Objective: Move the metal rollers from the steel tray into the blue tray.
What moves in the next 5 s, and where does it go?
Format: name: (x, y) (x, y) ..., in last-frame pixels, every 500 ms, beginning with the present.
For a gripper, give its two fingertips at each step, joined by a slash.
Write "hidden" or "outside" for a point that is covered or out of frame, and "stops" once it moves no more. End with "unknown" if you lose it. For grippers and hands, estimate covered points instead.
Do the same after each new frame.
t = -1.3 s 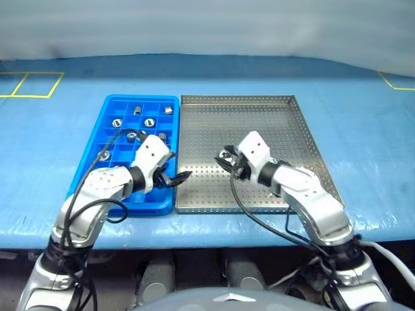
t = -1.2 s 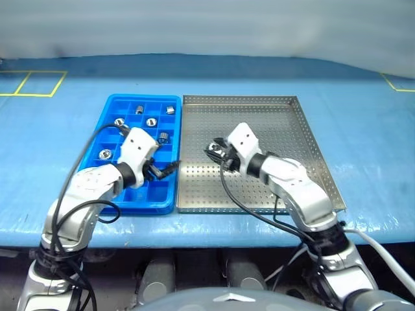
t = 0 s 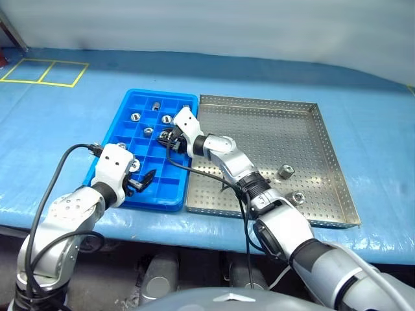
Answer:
metal roller: (165, 136) (161, 144) (157, 150) (152, 151) (149, 152) (149, 152) (149, 152) (157, 149) (163, 148) (167, 147) (160, 149)
metal roller: (296, 198) (296, 199) (293, 196) (288, 193) (287, 192) (285, 183) (252, 167) (186, 162) (158, 171) (154, 179) (154, 185)
metal roller: (286, 172) (287, 172) hidden hidden (274, 165) (274, 165) (274, 165) (279, 168) (289, 174) (293, 175) (285, 171)
left gripper: (156, 170)/(135, 158) (163, 169)/(143, 157) (196, 164)/(179, 147) (225, 169)/(210, 148) (234, 178)/(222, 155) (231, 180)/(218, 158) (205, 176)/(190, 156) (151, 173)/(130, 157) (132, 178)/(108, 165) (155, 176)/(132, 161) (195, 172)/(176, 155)
right gripper: (156, 139)/(165, 130) (158, 139)/(173, 124) (210, 150)/(230, 131) (256, 171)/(275, 156) (270, 188)/(285, 178) (270, 184)/(283, 174) (240, 169)/(251, 157) (175, 165)/(184, 152) (147, 175)/(155, 161) (163, 167)/(176, 150) (210, 153)/(227, 139)

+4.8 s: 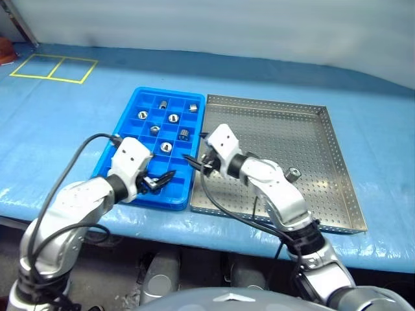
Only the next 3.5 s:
metal roller: (167, 147) (150, 151) (146, 152) (145, 152) hidden (156, 149) (158, 148) (152, 150)
metal roller: (154, 185) hidden hidden hidden (137, 192) (147, 189) (148, 190) (143, 191)
metal roller: (292, 175) (275, 165) (272, 163) (262, 160) (215, 150) (179, 157) hidden hidden
left gripper: (176, 170)/(154, 155) (224, 176)/(208, 155) (229, 184)/(215, 163) (221, 186)/(207, 166) (189, 171)/(172, 155) (163, 171)/(142, 158) (176, 168)/(156, 154) (209, 160)/(191, 144)
right gripper: (182, 155)/(200, 135) (251, 149)/(268, 145) (257, 155)/(269, 149) (251, 158)/(261, 149) (201, 152)/(213, 143) (167, 162)/(179, 149) (180, 160)/(199, 143) (244, 150)/(267, 140)

